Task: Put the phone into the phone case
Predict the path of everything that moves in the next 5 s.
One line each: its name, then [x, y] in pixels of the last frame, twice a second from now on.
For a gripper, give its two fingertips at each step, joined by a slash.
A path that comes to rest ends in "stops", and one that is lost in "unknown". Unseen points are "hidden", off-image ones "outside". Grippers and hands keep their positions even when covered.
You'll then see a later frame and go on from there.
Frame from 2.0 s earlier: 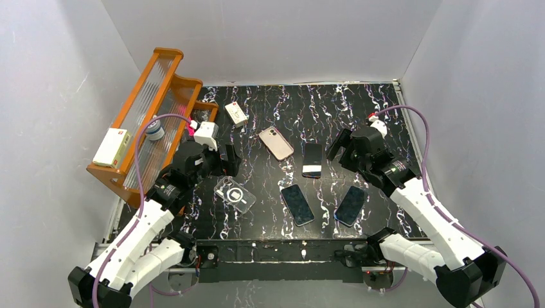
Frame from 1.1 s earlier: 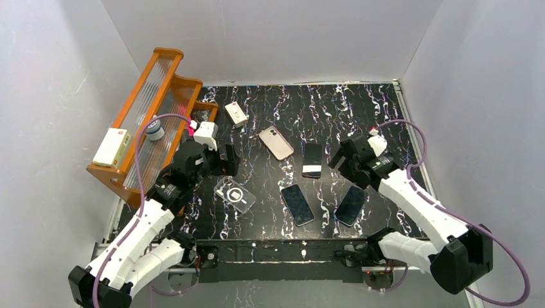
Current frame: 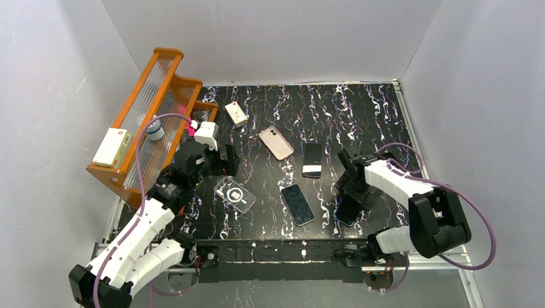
dark phone with blue edges: [350, 206] [347, 205] [345, 205] [345, 205] [344, 205] [343, 203] [339, 198] [325, 194] [288, 188] [254, 184] [244, 187]
clear phone case with white ring: [235, 195] [235, 195] [235, 195] [235, 195] [236, 195] [242, 193] [246, 193] stops
robot's left gripper: [214, 154]/[239, 158] [214, 155]/[240, 158] [217, 177]/[239, 172] [219, 197]/[236, 189] [221, 203]/[234, 196] [230, 194]/[234, 192] [235, 194]/[241, 192] [232, 187]/[249, 183] [208, 163]/[234, 156] [182, 166]/[209, 157] [170, 168]/[197, 157]
robot's right gripper: [344, 194]/[363, 208] [342, 194]/[360, 205] [338, 193]/[356, 203] [336, 193]/[358, 203] [333, 198]/[355, 207] [333, 201]/[353, 209] [330, 199]/[348, 207] [324, 185]/[341, 192] [282, 184]/[299, 185] [249, 188]/[263, 183] [235, 192]/[248, 187]

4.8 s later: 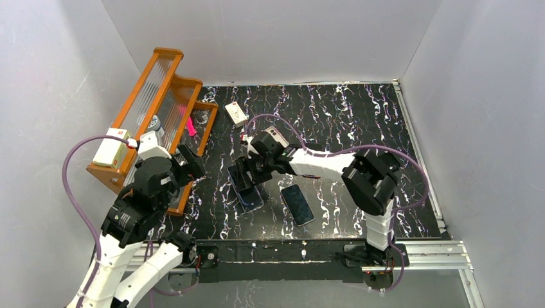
dark phone with blue edges: [244, 186] [244, 188] [243, 190] [243, 192] [244, 192] [245, 193] [247, 194] [250, 195] stops
robot's left gripper: [173, 167]/[200, 156] [174, 169]/[201, 158] [190, 173]/[214, 164] [211, 185]/[229, 178] [221, 198]/[236, 191] [226, 198]/[238, 192] [235, 192]/[240, 190] [239, 194]/[246, 192] [235, 192]/[245, 188] [238, 194]/[245, 191] [243, 197]/[247, 195]
robot's right gripper: [237, 189]/[251, 185] [238, 195]/[252, 190] [238, 194]/[254, 190] [250, 184]/[264, 182] [251, 185]/[261, 184] [254, 190]/[258, 190] [255, 192]/[258, 192] [259, 197]/[263, 197] [261, 192]/[267, 193] [255, 187]/[261, 187] [258, 187]/[261, 187]

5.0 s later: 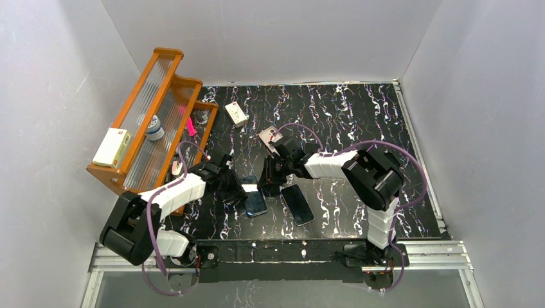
dark phone with blue edges: [253, 197] [253, 197] [253, 197] [253, 197] [253, 197] [252, 196] [250, 195] [251, 192] [258, 183] [264, 174] [269, 169]
clear phone case with white ring: [253, 197] [253, 197] [253, 197] [253, 197] [253, 197] [252, 196] [250, 195] [251, 192] [258, 183] [264, 174] [269, 169]
robot's left gripper: [243, 197]/[247, 195] [243, 199]/[247, 197] [243, 198]/[244, 197] [241, 200]/[244, 198] [240, 197]/[243, 195] [241, 197]/[243, 196] [241, 198]/[242, 197] [240, 199]/[242, 198] [238, 193]/[244, 189] [235, 162]/[253, 154] [241, 154]/[254, 147]
robot's right gripper: [258, 187]/[261, 187] [256, 191]/[264, 192] [256, 191]/[263, 193] [253, 189]/[259, 192] [259, 189]/[267, 191] [252, 189]/[262, 191] [251, 187]/[259, 190] [250, 190]/[255, 193] [255, 191]/[256, 191] [268, 171]/[268, 171] [274, 170]/[274, 170]

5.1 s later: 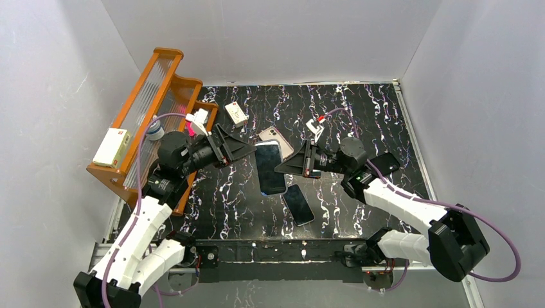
dark phone with blue edges: [270, 168] [269, 168] [269, 168] [267, 168] [267, 169] [265, 163] [264, 154] [263, 153] [261, 160] [256, 181] [252, 188]
clear phone case with white ring: [270, 168] [269, 168] [269, 168] [267, 168] [267, 169] [265, 163] [264, 154] [263, 153] [261, 160] [256, 181] [252, 188]
robot's left gripper: [246, 153]/[256, 147] [255, 151]/[257, 147] [256, 149]/[257, 148] [254, 148]/[256, 145] [255, 144]/[255, 144] [253, 153]/[257, 147] [255, 160]/[257, 154] [255, 166]/[256, 165] [239, 172]/[251, 165] [219, 173]/[240, 172] [216, 173]/[238, 174]
robot's right gripper: [274, 168]/[275, 168] [274, 168]/[274, 168] [273, 169]/[272, 169] [271, 168]/[271, 168] [272, 169]/[271, 169] [270, 164]/[269, 164] [270, 150]/[269, 150] [266, 155]/[266, 155] [265, 160]/[265, 160] [259, 180]/[260, 180] [254, 188]/[255, 188]

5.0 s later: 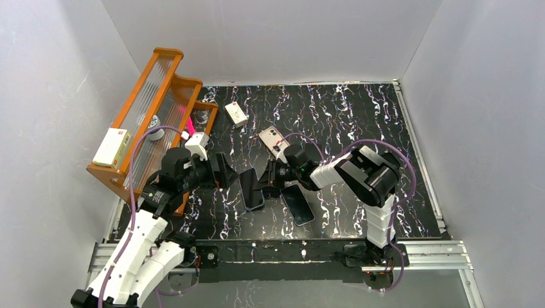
black phone with silver edges: [297, 205] [297, 205] [297, 205] [297, 205] [297, 205] [297, 205] [299, 205] [302, 206] [305, 206] stops
robot's left gripper: [217, 174]/[239, 174] [216, 173]/[238, 174] [216, 173]/[238, 174] [216, 173]/[238, 174] [215, 173]/[238, 172] [221, 159]/[240, 153] [226, 146]/[244, 138] [238, 150]/[252, 143] [259, 149]/[270, 143] [265, 146]/[271, 143] [267, 147]/[267, 147]
robot's right gripper: [254, 187]/[255, 188] [255, 180]/[268, 183] [271, 183]/[291, 182] [281, 196]/[302, 191] [287, 203]/[308, 196] [286, 201]/[306, 195] [288, 207]/[308, 199] [290, 207]/[306, 200] [297, 208]/[314, 202] stops

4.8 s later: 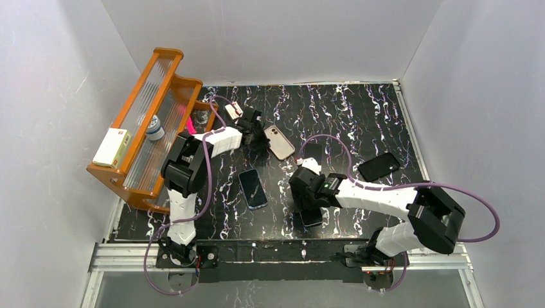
black phone with silver edges: [308, 207] [308, 202] [306, 195] [295, 184] [289, 187] [282, 185] [282, 187] [283, 189] stops
pink phone case: [278, 143] [280, 167] [281, 187] [284, 192] stops
robot's left gripper: [267, 146]/[268, 146] [267, 163]/[268, 163] [271, 184]/[272, 184] [268, 178]/[275, 174] [235, 161]/[256, 153] [227, 167]/[251, 160] [226, 169]/[250, 163] [227, 169]/[251, 164] [232, 170]/[254, 165] [253, 181]/[265, 178] [269, 191]/[276, 188]
robot's right gripper: [299, 206]/[317, 201] [298, 200]/[316, 197] [297, 194]/[315, 191] [286, 183]/[304, 184] [280, 184]/[297, 188] [274, 181]/[291, 186] [275, 184]/[292, 188] [275, 186]/[292, 191] [273, 184]/[294, 189] [289, 184]/[302, 187] [293, 194]/[301, 195]

